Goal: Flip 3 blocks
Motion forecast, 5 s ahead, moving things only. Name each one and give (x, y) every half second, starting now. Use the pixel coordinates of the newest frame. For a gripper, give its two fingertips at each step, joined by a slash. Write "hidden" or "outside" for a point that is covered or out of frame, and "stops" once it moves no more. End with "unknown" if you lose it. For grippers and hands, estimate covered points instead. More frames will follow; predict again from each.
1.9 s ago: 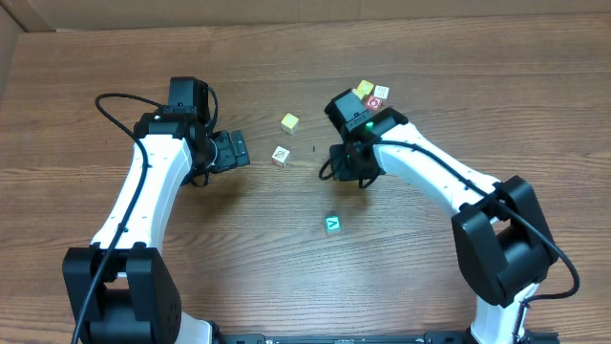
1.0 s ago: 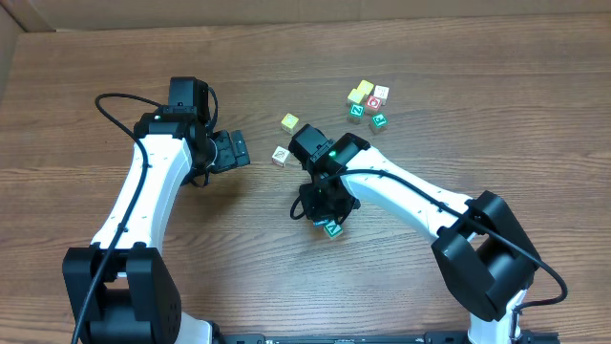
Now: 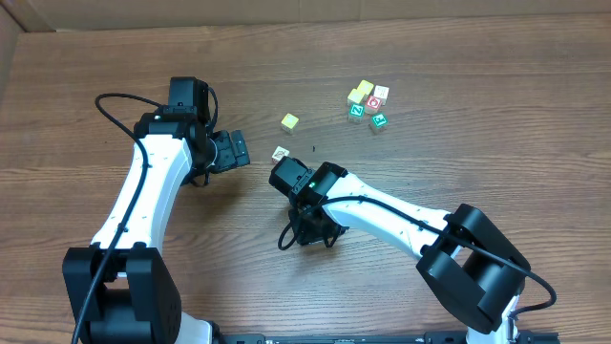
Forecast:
robot's right gripper: (307, 238)/(324, 233) (297, 224)/(323, 216) (311, 206)/(338, 201) (343, 195)/(370, 192) (357, 200)/(384, 198) (360, 203)/(387, 200) (352, 198)/(395, 196) (373, 197)/(373, 197) (374, 199)/(374, 199) (375, 202)/(375, 202) (361, 214)/(361, 214)

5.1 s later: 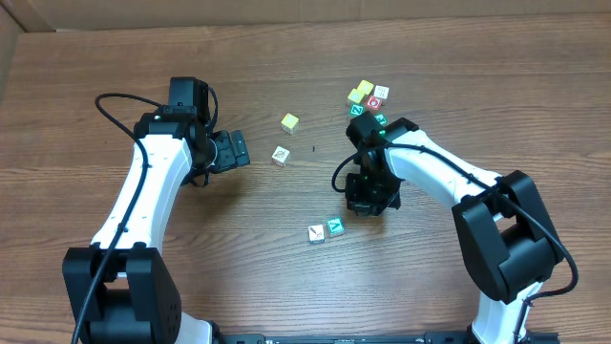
robot's right gripper: (359, 215)/(359, 215) (348, 221)/(348, 221) (345, 226)/(345, 226) (341, 229)/(341, 229) (341, 230)/(343, 230) (348, 222)/(351, 223) (352, 215)/(362, 216) (354, 214)/(360, 214) (353, 212)/(358, 212) (354, 210)/(355, 210) (345, 190)/(345, 190)

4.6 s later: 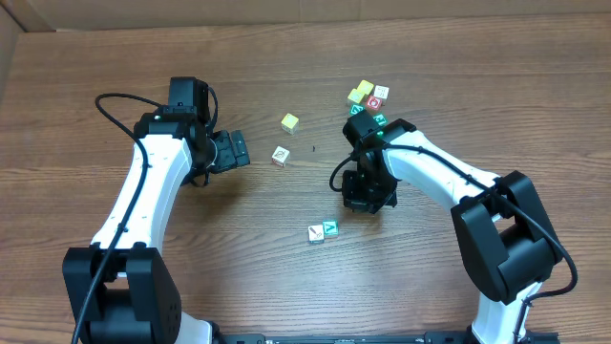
robot's right gripper: (356, 211)/(356, 211) (342, 198)/(342, 198) (329, 218)/(329, 218) (326, 228)/(326, 228) (326, 229)/(326, 229) (327, 230)/(327, 230) (317, 237)/(317, 237) (315, 236)/(315, 236) (314, 235)/(315, 235) (312, 233)/(312, 233) (308, 252)/(308, 252)

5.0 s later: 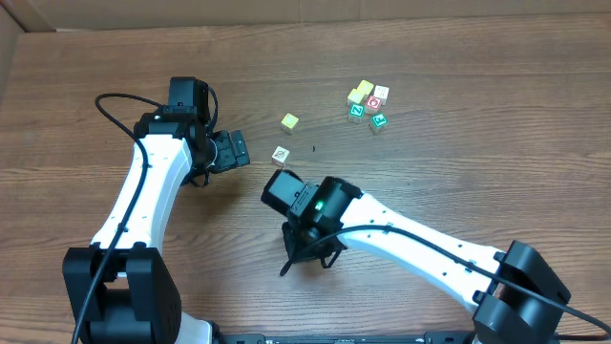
robot's right gripper: (308, 252)/(308, 252) (313, 258)/(313, 258) (318, 250)/(318, 250) (321, 254)/(321, 254) (318, 249)/(318, 249) (319, 247)/(319, 247) (319, 244)/(319, 244) (317, 242)/(317, 242) (308, 234)/(308, 234) (292, 236)/(292, 236) (301, 232)/(301, 232)

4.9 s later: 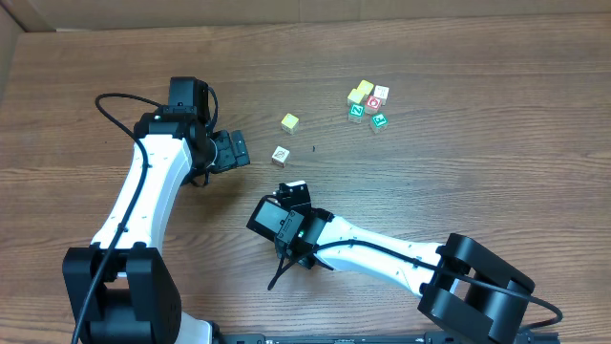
robot's left gripper: (199, 172)/(242, 158) (199, 172)/(242, 158) (199, 172)/(242, 158) (199, 172)/(242, 158) (199, 172)/(242, 158) (199, 160)/(242, 146) (223, 174)/(260, 162) (274, 164)/(304, 163) (272, 154)/(298, 159) (270, 157)/(294, 165) (275, 152)/(291, 158)
robot's right gripper: (299, 231)/(299, 231) (305, 233)/(305, 233) (306, 232)/(306, 232) (305, 176)/(333, 175) (370, 131)/(415, 140) (354, 130)/(397, 135) (378, 121)/(421, 127) (442, 121)/(486, 135) stops

